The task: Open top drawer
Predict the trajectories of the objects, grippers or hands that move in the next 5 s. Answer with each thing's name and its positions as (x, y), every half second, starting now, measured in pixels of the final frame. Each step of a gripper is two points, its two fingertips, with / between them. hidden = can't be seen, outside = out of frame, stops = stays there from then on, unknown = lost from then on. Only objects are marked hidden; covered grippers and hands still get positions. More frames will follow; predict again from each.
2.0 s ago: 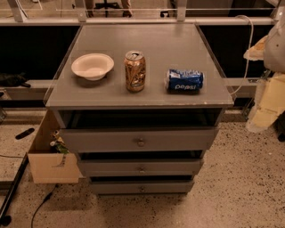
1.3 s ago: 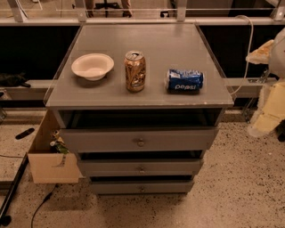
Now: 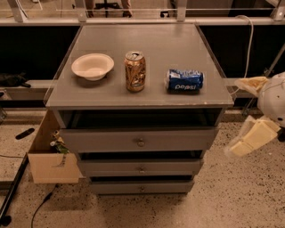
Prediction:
robot gripper: (235, 83)/(227, 153) (224, 95)/(214, 166) (208, 117)/(196, 181) (196, 122)/(184, 180) (190, 122)/(178, 178) (187, 119)/(175, 172) (182, 112)/(170, 158) (182, 112)/(170, 158) (180, 110)/(170, 155) (181, 112)/(171, 157) (183, 116)/(173, 162)

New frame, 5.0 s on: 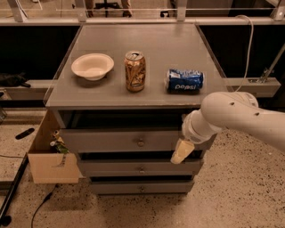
robot gripper: (183, 116)/(173, 162) (183, 118)/(173, 163) (181, 119)/(171, 163) (179, 122)/(170, 158) (176, 127)/(171, 147) (175, 130)/(172, 144) (175, 130)/(172, 142) (177, 128)/(173, 144) (177, 128)/(173, 144) (177, 128)/(173, 145) (179, 126)/(173, 154)

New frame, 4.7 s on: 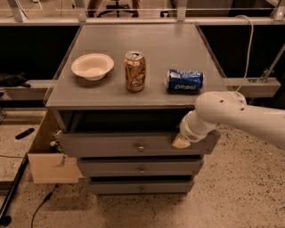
gray wooden drawer: (139, 132) (139, 132) (139, 134) (139, 136) (139, 137) (139, 137) (139, 137) (139, 137) (139, 137) (139, 138) (140, 141)
robot gripper: (177, 128)/(173, 145) (181, 125)/(173, 159) (181, 128)/(174, 157) (180, 132)/(175, 152) (179, 134)/(175, 152) (179, 134)/(175, 152) (179, 134)/(175, 152) (180, 130)/(174, 164) (180, 130)/(173, 167) (178, 136)/(172, 164) (178, 141)/(174, 161)

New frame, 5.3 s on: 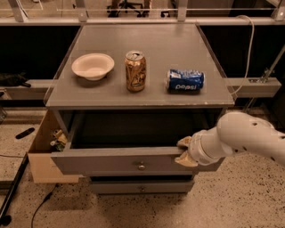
gray wooden drawer: (140, 142) (140, 145) (140, 145) (140, 145) (140, 145) (140, 145) (140, 146) (140, 149) (140, 152) (140, 155) (140, 157)
robot gripper: (177, 144)/(175, 160) (178, 149)/(176, 165) (178, 149)/(176, 165) (178, 146)/(176, 171) (181, 140)/(177, 189) (180, 142)/(174, 187) (178, 147)/(172, 178) (177, 154)/(173, 179) (177, 161)/(174, 181) (178, 166)/(175, 186) (179, 171)/(176, 191)

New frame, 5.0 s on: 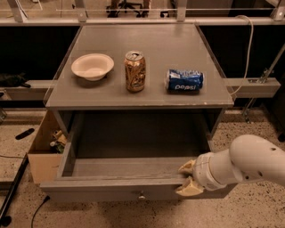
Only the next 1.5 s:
robot gripper: (179, 171)/(176, 191) (179, 171)/(176, 191) (179, 167)/(176, 191) (180, 163)/(175, 191)

